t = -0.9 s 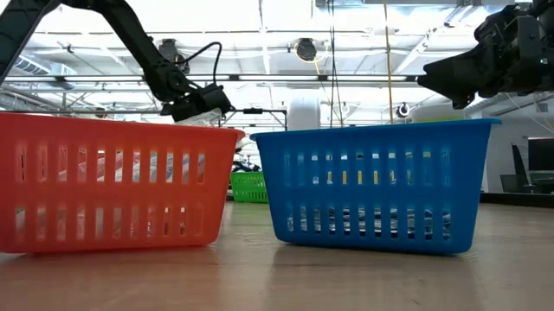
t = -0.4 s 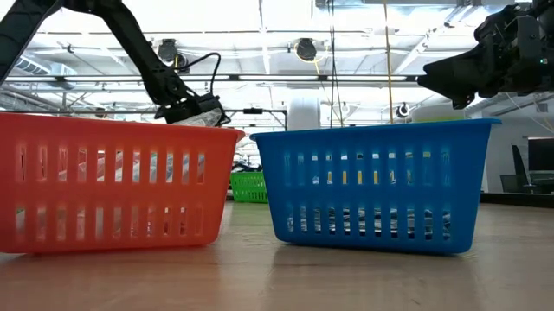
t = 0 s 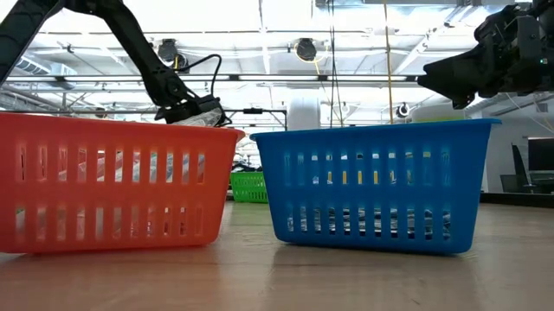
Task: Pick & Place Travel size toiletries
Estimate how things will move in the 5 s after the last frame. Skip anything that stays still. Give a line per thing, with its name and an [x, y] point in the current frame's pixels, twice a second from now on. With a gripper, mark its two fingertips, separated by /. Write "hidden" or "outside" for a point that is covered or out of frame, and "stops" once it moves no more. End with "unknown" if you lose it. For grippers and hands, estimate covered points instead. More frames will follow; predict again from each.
gray round toiletry container: hidden hidden hidden [251, 115] [264, 143] hidden hidden hidden hidden hidden hidden
robot's left gripper: [200, 196]/[215, 192] [169, 205]/[169, 205] [179, 165]/[179, 165] [221, 105]/[221, 105] [263, 118]/[263, 118] [272, 146]/[272, 146] [266, 36]/[266, 36] outside outside outside outside

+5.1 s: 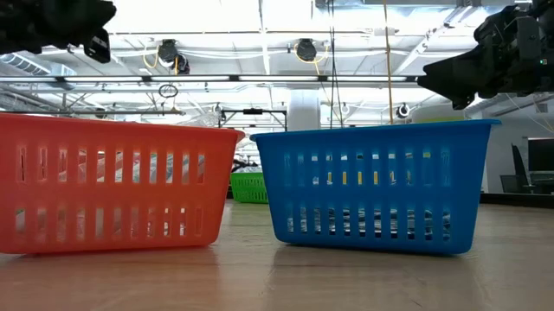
robot's left gripper: [115, 11]/[115, 11] outside [119, 33]/[119, 33] [122, 66]/[122, 66] stops

